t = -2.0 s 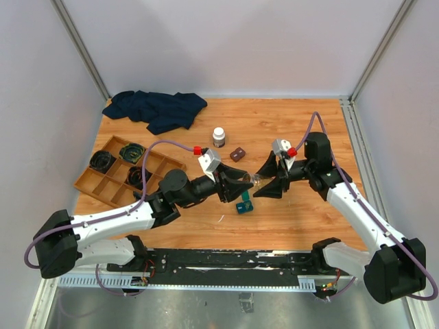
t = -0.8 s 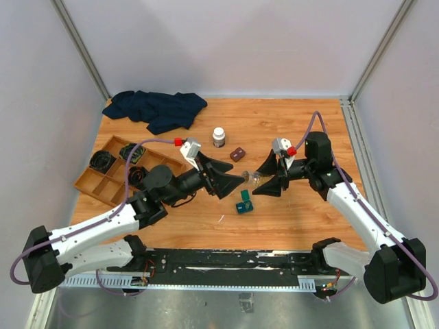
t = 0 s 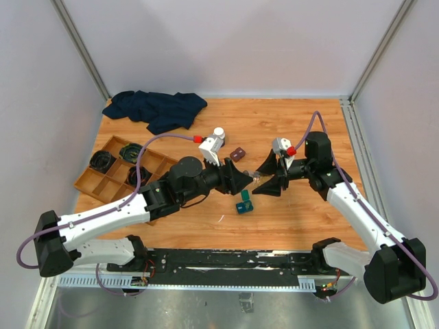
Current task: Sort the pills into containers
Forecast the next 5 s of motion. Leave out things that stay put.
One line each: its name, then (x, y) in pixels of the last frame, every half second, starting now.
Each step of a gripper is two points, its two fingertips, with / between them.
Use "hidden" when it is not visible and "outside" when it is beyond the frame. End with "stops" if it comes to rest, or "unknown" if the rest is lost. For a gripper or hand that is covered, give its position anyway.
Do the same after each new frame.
robot's left gripper: (241, 173)/(252, 177) (244, 174)/(253, 178) (243, 174)/(250, 176) (245, 172)/(251, 174) (248, 171)/(254, 174) (248, 171)/(253, 174) (249, 172)/(252, 182) (248, 169)/(253, 192) (233, 167)/(241, 191) (237, 167)/(248, 172) (241, 169)/(252, 172)

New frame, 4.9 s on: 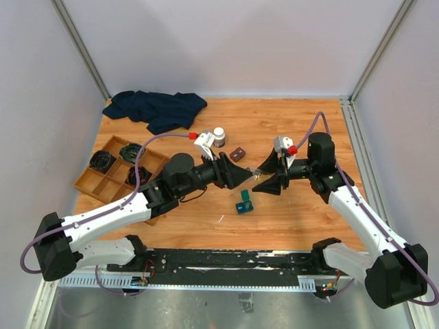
robot's left gripper: (241, 168)/(252, 172) (247, 171)/(254, 174) (247, 172)/(252, 178) (249, 171)/(250, 183) (246, 159)/(250, 185) (232, 169)/(238, 181) (239, 166)/(250, 171) (243, 170)/(252, 173) (247, 172)/(253, 175) (248, 172)/(251, 182) (248, 160)/(252, 184)

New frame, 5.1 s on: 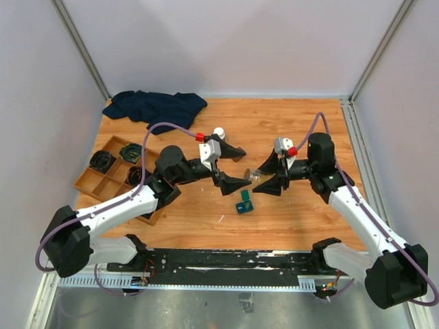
robot's left gripper: (245, 154)/(251, 181) (238, 165)/(244, 178) (242, 174)/(252, 180) (248, 172)/(254, 175) (250, 174)/(255, 181) (251, 169)/(252, 184) (234, 156)/(241, 177) (234, 169)/(246, 175) (242, 167)/(254, 172) (245, 170)/(254, 174) (247, 172)/(254, 176)

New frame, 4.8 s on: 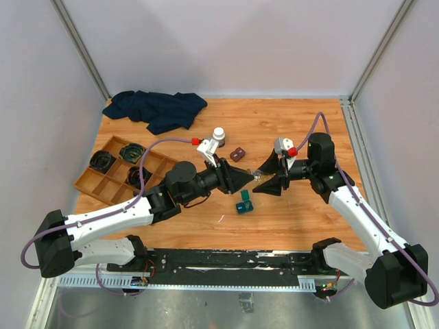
robot's left gripper: (247, 172)/(253, 175) (249, 172)/(254, 180) (243, 159)/(251, 185) (235, 165)/(243, 178) (239, 174)/(251, 180) (246, 172)/(255, 176) (249, 173)/(256, 176) (249, 171)/(254, 179) (235, 158)/(247, 176) (245, 169)/(255, 177) (250, 172)/(255, 175)

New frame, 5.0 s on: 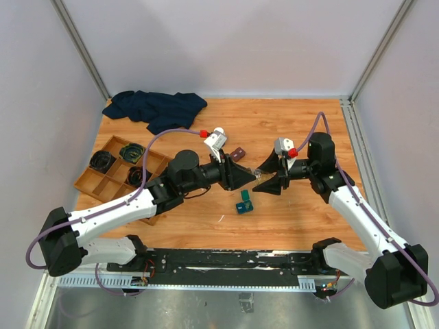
clear pill jar with lid: (258, 175) (254, 177) (232, 170) (208, 156) (195, 148) stops
robot's left gripper: (250, 172)/(255, 175) (247, 172)/(253, 176) (217, 165)/(225, 167) (194, 151)/(203, 151) (189, 144)/(198, 144) (181, 140)/(202, 141) (205, 147)/(220, 154) (224, 193)/(234, 216) (229, 196)/(237, 219) (234, 198)/(241, 216) (238, 199)/(244, 214)
robot's right gripper: (252, 188)/(251, 174) (253, 192)/(251, 170) (253, 194)/(251, 169) (253, 194)/(252, 168) (253, 193)/(252, 168) (253, 193)/(252, 167) (260, 186)/(262, 161) (260, 184)/(264, 161) stops

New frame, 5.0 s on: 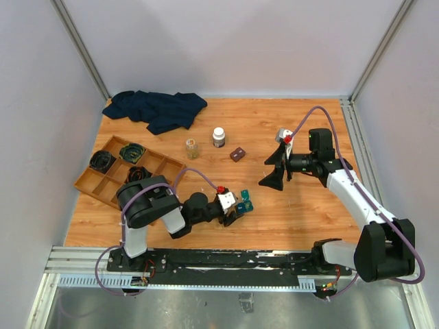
robot's right gripper: (259, 182)/(265, 163) (259, 182)/(265, 163) (259, 182)/(265, 163) (256, 178)/(259, 175) (252, 186)/(253, 186) (249, 192)/(249, 191) (247, 196)/(247, 195) (247, 201)/(248, 201) stops

